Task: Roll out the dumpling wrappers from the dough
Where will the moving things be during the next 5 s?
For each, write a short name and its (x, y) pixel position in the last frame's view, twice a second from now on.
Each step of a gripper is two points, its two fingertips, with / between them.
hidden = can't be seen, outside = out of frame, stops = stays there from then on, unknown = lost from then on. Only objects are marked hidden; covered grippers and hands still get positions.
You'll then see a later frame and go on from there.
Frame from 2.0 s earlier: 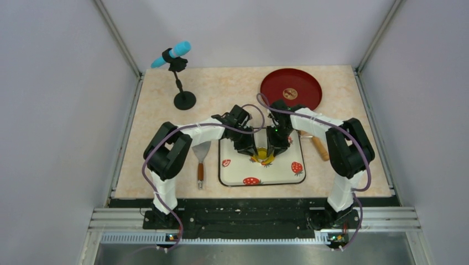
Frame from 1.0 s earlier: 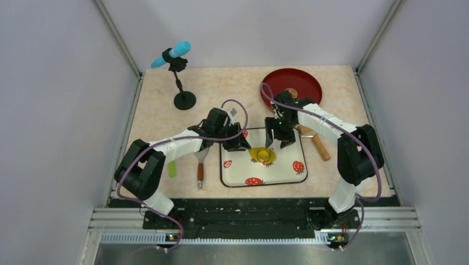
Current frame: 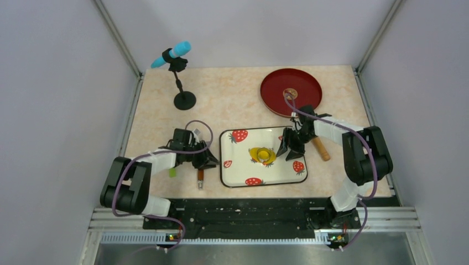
yellow dough strip: (262, 156) (262, 156) (262, 156) (262, 156) (263, 155) (264, 154) (265, 152) (261, 150) (257, 148) (254, 148) (254, 151)
robot's right gripper: (278, 156)/(285, 159) (275, 158)/(280, 161) (273, 156)/(276, 158) (273, 157)/(273, 158) (275, 156)/(275, 156) (278, 152)/(278, 152) (280, 146)/(280, 146) (275, 138)/(275, 138) (261, 133)/(261, 133) (250, 137)/(250, 137) (245, 142)/(245, 142)

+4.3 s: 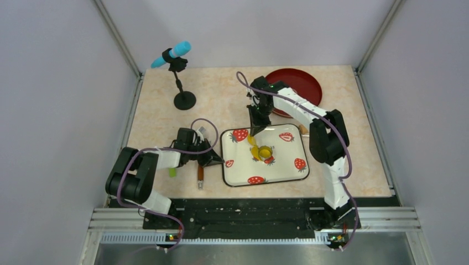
yellow dough strip: (254, 147) (254, 150) (254, 153) (251, 154) (253, 146) (267, 133) (278, 130) (286, 138) stops
robot's right gripper: (251, 136)/(251, 136) (245, 141)/(245, 141) (247, 145)/(247, 145) (250, 145)/(250, 145) (256, 140)/(256, 140) (276, 117)/(276, 117) (286, 123)/(286, 123) (292, 140)/(292, 140) (289, 139)/(302, 140) (293, 130)/(310, 130) (277, 107)/(291, 108)

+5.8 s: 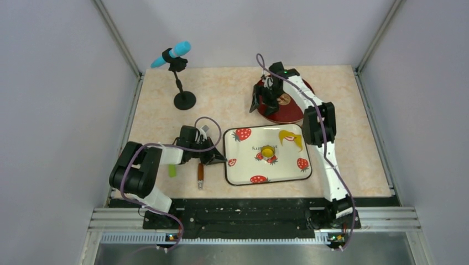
round red plate: (285, 98) (261, 100) (257, 100) stops
metal ring cutter: (268, 152) (269, 152) (269, 152) (269, 152) (269, 152) (269, 151) (268, 150) (269, 145) (277, 127) (291, 111) (298, 110)
robot's right gripper: (250, 113)/(262, 116) (244, 119)/(256, 122) (260, 107)/(273, 109) (279, 144)/(289, 147) (274, 153)/(280, 155) (274, 153)/(276, 153) (275, 150)/(275, 150) (274, 145)/(274, 145) (280, 130)/(280, 130) (299, 110)/(299, 110) (306, 110)/(307, 111)

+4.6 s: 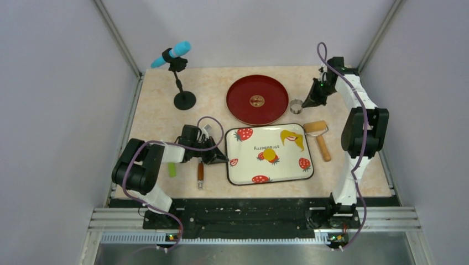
metal spatula with wooden handle: (201, 161) (201, 161) (201, 161) (201, 161) (201, 161) (201, 161) (201, 161) (205, 144) (213, 137) (229, 149) (243, 157)
robot's left gripper: (228, 160)/(228, 160) (228, 160)/(228, 160) (231, 159)/(232, 159) (222, 150)/(234, 148) (190, 164)/(206, 157) (193, 172)/(206, 168) (200, 175)/(204, 174) (203, 156)/(208, 156) (208, 154)/(212, 156) (219, 163)/(222, 166) (229, 171)/(231, 175)
robot's right gripper: (303, 107)/(303, 107) (305, 110)/(309, 112) (303, 117)/(317, 124) (303, 127)/(320, 135) (301, 142)/(317, 151) (300, 144)/(316, 154) (299, 144)/(315, 154) (299, 144)/(314, 153) (298, 140)/(314, 149) (280, 142)/(292, 148) (257, 141)/(267, 146)

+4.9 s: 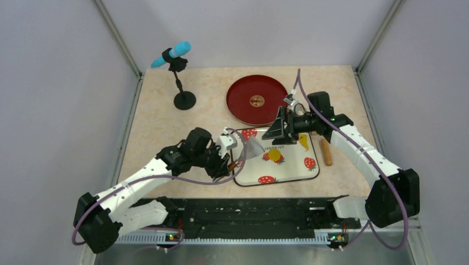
metal spatula with wooden handle: (243, 157) (245, 158) (246, 157) (238, 151) (230, 147) (232, 149) (237, 152) (242, 155) (244, 155) stops
robot's left gripper: (227, 169)/(229, 173) (229, 170)/(231, 174) (228, 166)/(231, 170) (222, 160)/(225, 164) (214, 156)/(218, 160) (216, 156)/(219, 159) (219, 162)/(222, 166) (230, 159)/(232, 163) stops
robot's right gripper: (263, 138)/(272, 143) (255, 149)/(267, 154) (259, 153)/(273, 157) (272, 130)/(289, 133) (298, 141)/(317, 148) (303, 149)/(321, 158) (303, 148)/(321, 158) (301, 147)/(319, 156) stops

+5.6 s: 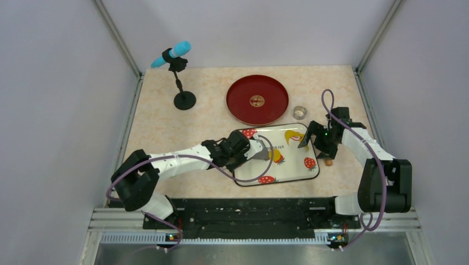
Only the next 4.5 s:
yellow dough disc: (275, 155) (275, 155) (276, 155) (279, 155) (282, 150) (282, 142) (269, 127) (246, 107) (239, 102) (238, 105)
metal spatula with wooden handle: (248, 157) (248, 158) (254, 161) (260, 161) (264, 157) (263, 151) (252, 140) (234, 125) (227, 120) (226, 123)
robot's left gripper: (235, 161)/(237, 165) (236, 164)/(239, 168) (240, 166)/(242, 171) (248, 165)/(250, 169) (251, 163)/(253, 167) (250, 157)/(253, 161) (240, 147)/(243, 151) (220, 133)/(224, 134) (217, 133)/(221, 135) (216, 136)/(220, 138)
robot's right gripper: (300, 147)/(317, 156) (300, 147)/(316, 156) (300, 147)/(316, 156) (299, 147)/(316, 156) (299, 147)/(316, 156) (300, 145)/(317, 155) (298, 131)/(315, 140) (272, 113)/(285, 119) (257, 113)/(260, 114) (260, 130)/(262, 131)

